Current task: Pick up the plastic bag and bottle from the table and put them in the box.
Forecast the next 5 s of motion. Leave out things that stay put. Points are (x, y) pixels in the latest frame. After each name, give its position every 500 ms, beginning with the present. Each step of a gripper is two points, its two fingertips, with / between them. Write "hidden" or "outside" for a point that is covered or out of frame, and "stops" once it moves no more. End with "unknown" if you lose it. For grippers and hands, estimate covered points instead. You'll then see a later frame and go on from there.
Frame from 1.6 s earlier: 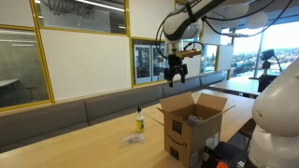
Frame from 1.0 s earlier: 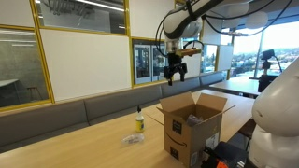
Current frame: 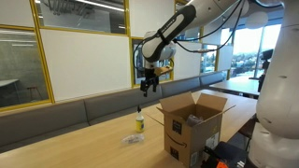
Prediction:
clear plastic bag: (133, 139) (133, 139) (133, 139) (133, 139) (133, 137) (133, 136) (133, 136) (133, 137) (133, 137) (132, 131) (127, 114)
gripper: (154, 92)/(146, 96) (139, 105)/(133, 110) (128, 118)/(125, 124) (129, 131)/(127, 137) (131, 135)/(128, 143) (131, 127)/(128, 135) (134, 125)/(130, 132) (135, 131)/(132, 138) (135, 133)/(132, 139) (132, 131)/(131, 133) (128, 115)/(126, 117)

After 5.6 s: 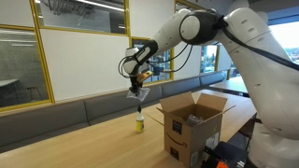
clear plastic bag: (138, 94) (158, 86) (178, 87) (191, 101) (194, 110) (195, 115) (196, 120) hidden hidden hidden hidden
gripper: (139, 95)/(138, 96) (159, 85)/(158, 87) (179, 88)/(177, 89) (192, 103)/(189, 104) (195, 118)/(193, 120) (198, 124)/(189, 127) (195, 115)/(183, 119) (180, 94)/(170, 98) (164, 88)/(155, 93) (153, 96)/(144, 101) (146, 102)/(137, 106)

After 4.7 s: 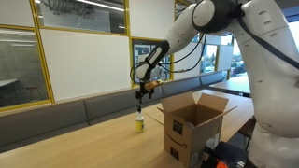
white bottle with yellow label: (140, 121) (140, 121) (140, 121) (140, 121) (140, 121) (140, 121) (140, 122) (137, 111) (143, 95) (150, 79) (161, 70)
gripper: (150, 98)/(141, 103) (145, 104)/(136, 108) (144, 109)/(135, 113) (144, 109)/(136, 112) (145, 110)/(137, 112) (143, 112)/(138, 113) (142, 112)/(138, 113) (140, 103)/(136, 104) (140, 84)/(136, 85) (149, 67)/(145, 69) (161, 57)/(156, 59)

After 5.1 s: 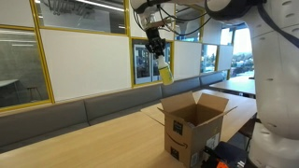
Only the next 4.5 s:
white bottle with yellow label: (164, 69) (178, 76) (189, 96) (195, 110) (200, 123) (202, 130) stops
gripper: (164, 56)/(159, 58) (175, 62)/(169, 66) (185, 83)/(180, 86) (203, 99)/(198, 102) (208, 102)/(199, 107) (207, 100)/(195, 106) (197, 92)/(184, 97) (182, 81)/(170, 83) (178, 67)/(168, 65) (193, 61)/(183, 60)

